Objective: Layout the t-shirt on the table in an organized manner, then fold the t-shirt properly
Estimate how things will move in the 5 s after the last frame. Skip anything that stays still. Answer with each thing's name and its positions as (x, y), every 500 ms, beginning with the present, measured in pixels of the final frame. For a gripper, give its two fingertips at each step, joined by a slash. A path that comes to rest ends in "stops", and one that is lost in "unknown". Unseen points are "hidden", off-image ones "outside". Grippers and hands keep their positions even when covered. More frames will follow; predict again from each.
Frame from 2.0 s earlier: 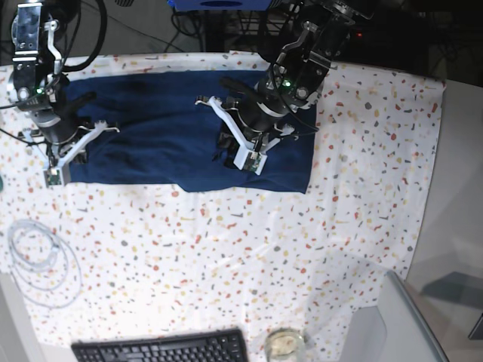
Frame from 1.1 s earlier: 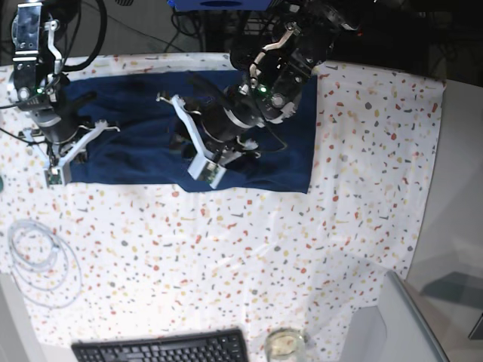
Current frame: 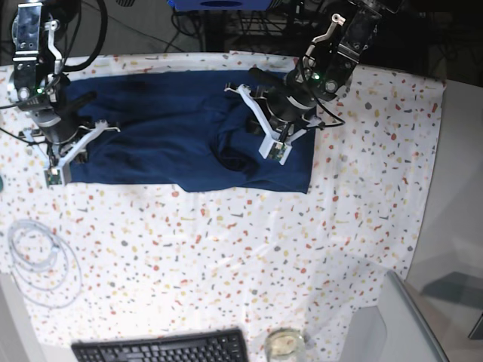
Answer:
robot's left gripper: (250, 130)/(250, 130) (206, 99)/(206, 99) (233, 135)/(233, 135) (229, 114)/(229, 114) (219, 120)/(219, 120) (247, 148)/(246, 148) (275, 151)/(275, 151) (254, 152)/(254, 152) (228, 172)/(228, 171) (247, 151)/(247, 151) (249, 155)/(249, 155)

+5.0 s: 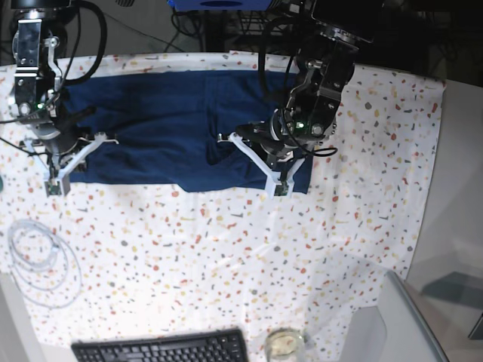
navy blue t-shirt: (187, 130) (187, 130) (187, 130) (187, 130) (187, 130) (187, 130) (186, 130) (182, 132) (183, 133) (195, 132) (206, 132)
robot's left gripper: (249, 155)/(249, 155) (232, 162)/(231, 162) (204, 190)/(204, 190) (360, 178)/(360, 178) (399, 135)/(399, 135) (355, 145)/(355, 145) (319, 154)/(319, 154) (285, 163)/(285, 163) (282, 163)/(282, 163) (282, 155)/(282, 155) (271, 152)/(271, 152)
robot's right gripper: (83, 173)/(82, 173) (82, 173)/(82, 173) (83, 173)/(82, 173) (73, 192)/(57, 183) (48, 172)/(31, 147) (74, 145)/(51, 134) (99, 143)/(74, 135) (109, 141)/(86, 135) (112, 138)/(94, 134) (109, 135)/(107, 135) (137, 147)/(134, 147)

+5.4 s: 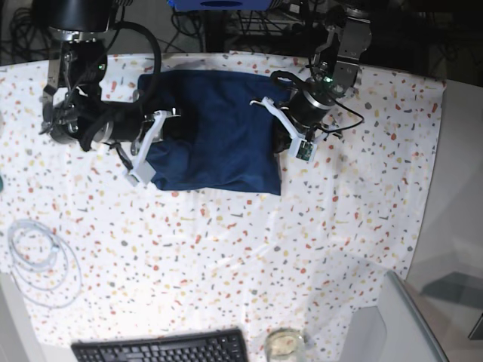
navy blue t-shirt: (215, 131) (225, 132) (226, 131) (228, 131) (229, 131) (231, 132) (233, 132) (238, 133) (239, 133) (243, 132) (246, 131)
robot's left gripper: (271, 149)/(271, 149) (271, 148)/(271, 148) (279, 155)/(279, 155) (339, 139)/(339, 139) (289, 138)/(289, 138) (288, 140)/(288, 140) (346, 144)/(346, 144) (423, 121)/(422, 121) (433, 117)/(433, 117) stops
robot's right gripper: (186, 134)/(183, 134) (218, 154)/(215, 154) (228, 147)/(225, 147) (232, 147)/(229, 146) (235, 148)/(232, 147) (235, 148)/(232, 147) (242, 145)/(239, 144) (254, 152)/(250, 151) (282, 148)/(254, 142) (318, 135)/(288, 139) (344, 161)/(306, 171)

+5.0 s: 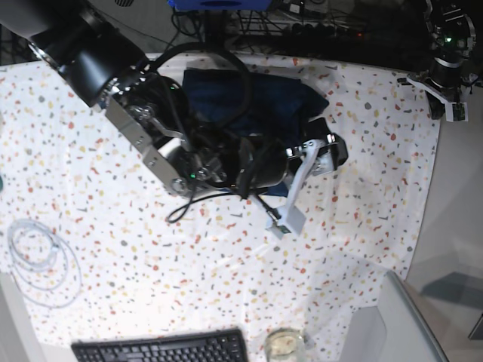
navy blue t-shirt: (246, 131) (247, 131) (248, 131) (249, 131) (249, 131) (249, 131) (249, 131) (249, 131) (245, 132) (236, 136) (231, 137)
robot's right gripper: (344, 161)/(306, 171) (245, 158)/(243, 158) (288, 170)/(287, 170) (248, 155)/(248, 155) (192, 113)/(192, 113) (194, 117)/(194, 117) (192, 79)/(192, 79) (214, 158)/(213, 158) (182, 176)/(182, 176) (188, 191)/(187, 191) (191, 130)/(191, 130)

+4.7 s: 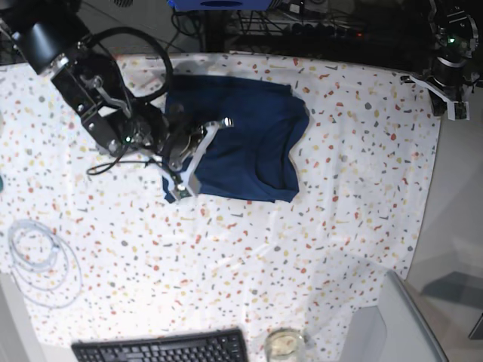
navy blue t-shirt: (232, 138) (227, 135) (216, 124) (215, 123) (213, 122) stops
robot's left gripper: (436, 113)/(435, 113) (436, 116)/(436, 116) (434, 116)/(434, 116) (433, 116)/(433, 116) (433, 116)/(433, 116) (432, 116)/(431, 116) (406, 119)/(406, 119) (314, 140)/(300, 136) (265, 130)/(230, 111) (287, 140)/(250, 132) (270, 134)/(233, 125)
robot's right gripper: (207, 151)/(206, 151) (187, 119)/(186, 119) (194, 113)/(194, 113) (176, 82)/(175, 82) (159, 73)/(158, 73) (156, 93)/(156, 93) (151, 92)/(151, 92) (123, 108)/(123, 108) stops

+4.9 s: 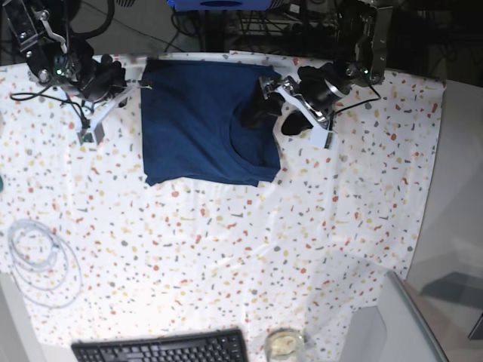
navy blue t-shirt: (211, 121) (212, 121) (210, 123) (220, 134) (201, 137) (193, 142) (192, 142) (192, 148) stops
robot's left gripper: (280, 133)/(244, 124) (258, 141)/(223, 134) (241, 137)/(236, 136) (241, 163)/(237, 157) (203, 174)/(203, 167) (184, 172)/(184, 164) (183, 174)/(183, 166) (183, 213)/(185, 164) (195, 253)/(197, 200) (218, 254)/(207, 213) (343, 148)/(343, 148)
robot's right gripper: (121, 107)/(121, 107) (121, 106)/(121, 106) (120, 109)/(119, 109) (118, 120)/(118, 120) (86, 128)/(86, 128) (87, 114)/(86, 113) (86, 114)/(86, 114) (86, 115)/(86, 115) (86, 121)/(86, 121) (89, 122)/(88, 122) (56, 100)/(55, 100)

